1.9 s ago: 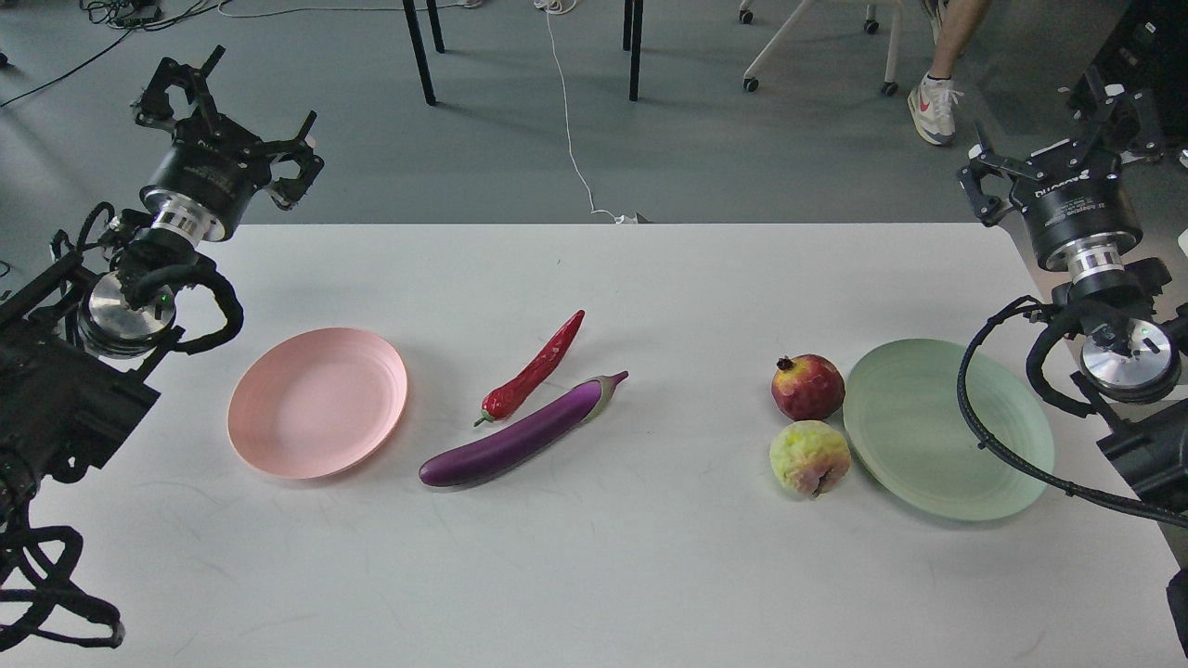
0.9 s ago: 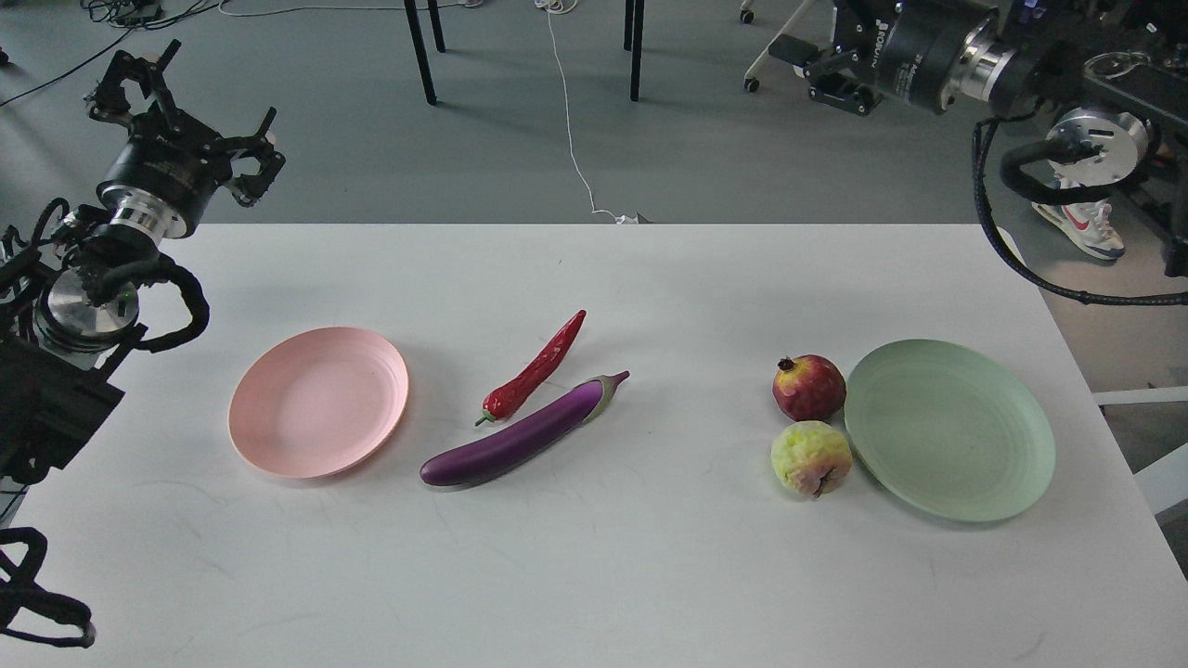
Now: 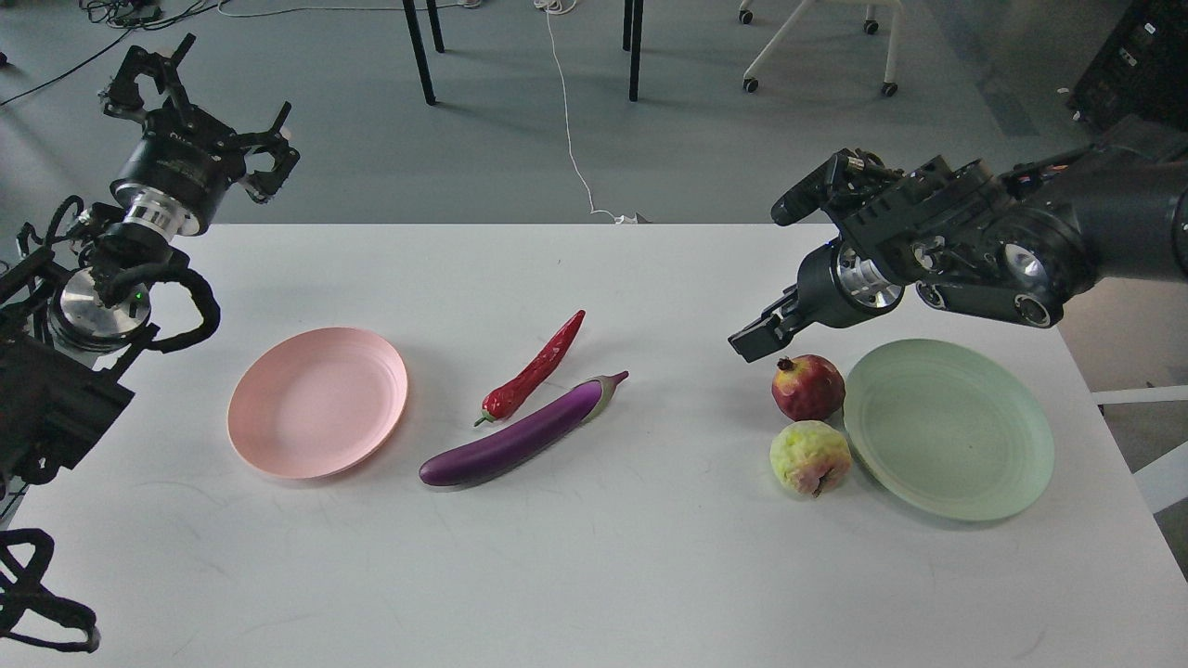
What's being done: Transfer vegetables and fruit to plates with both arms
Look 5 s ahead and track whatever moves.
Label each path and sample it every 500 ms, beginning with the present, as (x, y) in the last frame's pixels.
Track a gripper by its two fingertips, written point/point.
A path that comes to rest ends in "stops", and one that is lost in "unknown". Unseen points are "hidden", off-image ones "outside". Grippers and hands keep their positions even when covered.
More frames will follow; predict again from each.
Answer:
red pomegranate: (807, 388) (807, 390) (798, 369) (946, 320) (969, 385) hidden hidden hidden (971, 388) stops
yellow-green fruit: (809, 458) (809, 460) (809, 462) (809, 462) (809, 462) (809, 462) (808, 462) (854, 441) (920, 429) stops
robot's left gripper: (189, 42)/(278, 102) (178, 39)/(268, 100) (167, 37)/(258, 99) (151, 32)/(244, 95) (157, 28)/(249, 91) (144, 22)/(238, 86) (127, 33)/(222, 97) (131, 32)/(225, 97) (121, 28)/(217, 93) (152, 25)/(245, 92) outside/(250, 70)
robot's right gripper: (747, 349)/(797, 306) (785, 404)/(824, 364) (786, 389)/(810, 365) (914, 317)/(945, 293) (944, 397)/(1003, 362) (825, 344)/(877, 304) (795, 459)/(832, 420) (787, 415)/(814, 392) (912, 441)/(945, 411) (907, 420)/(962, 389) (875, 181)/(933, 186)

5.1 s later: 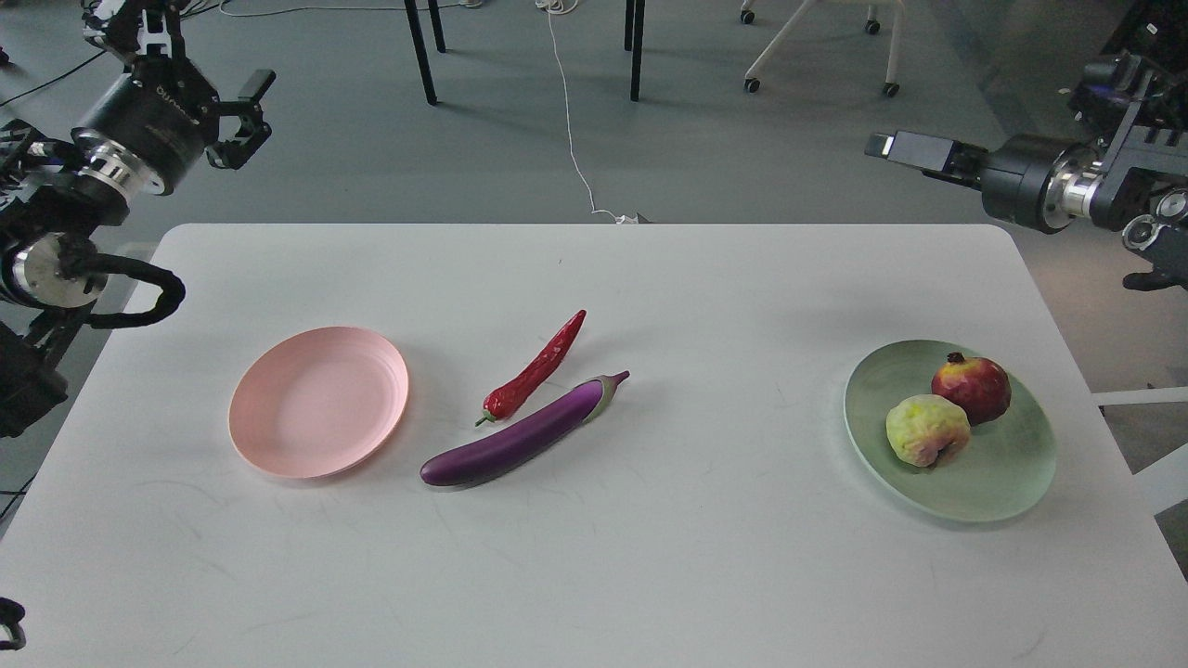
purple eggplant: (522, 434) (522, 434) (522, 434) (522, 434) (518, 429) (400, 337) (301, 401) (309, 420) hidden hidden (301, 421)
red chili pepper: (533, 371) (533, 371) (533, 371) (533, 371) (533, 373) (533, 373) (533, 373) (533, 373) (533, 373) (453, 359) (367, 345)
robot's left gripper: outside/(259, 64) (426, 43)/(426, 115) (572, 234)/(520, 234) (564, 415)/(531, 377) (545, 418)/(538, 408) (431, 319)/(418, 309) (333, 393)/(286, 371) (401, 297)/(354, 270) (541, 374)/(514, 343) (518, 386)/(512, 380) (385, 320)/(378, 314)
robot's right gripper: (877, 144)/(929, 162) (975, 80)/(954, 149) (1060, 84)/(973, 144) (1055, 135)/(969, 190) (1055, 135)/(969, 190) (1059, 125)/(971, 181) (1049, 124)/(962, 179) (1055, 129)/(969, 185) stops

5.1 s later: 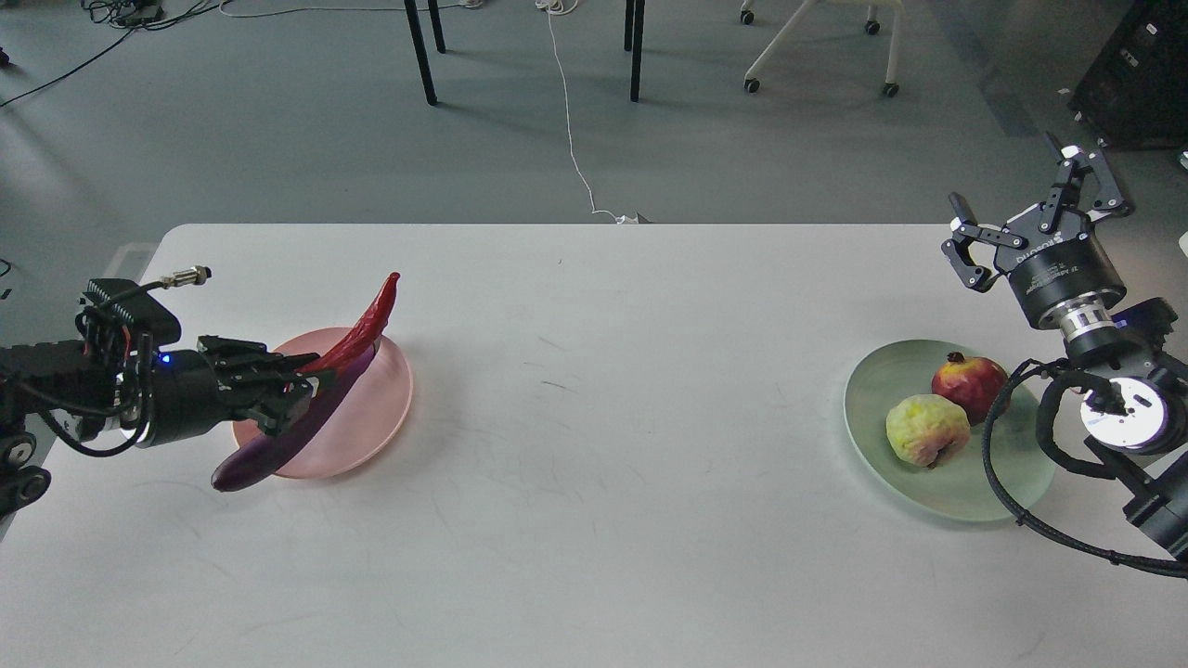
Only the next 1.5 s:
red chili pepper: (347, 341) (342, 402) (349, 430) (349, 430)
robot's left gripper: (334, 357)/(327, 351) (333, 436)/(292, 404) (343, 348)/(290, 316) (275, 38)/(267, 103)
robot's right gripper: (1052, 134)/(966, 190) (1030, 130)/(946, 186) (1039, 126)/(954, 182) outside/(982, 53)

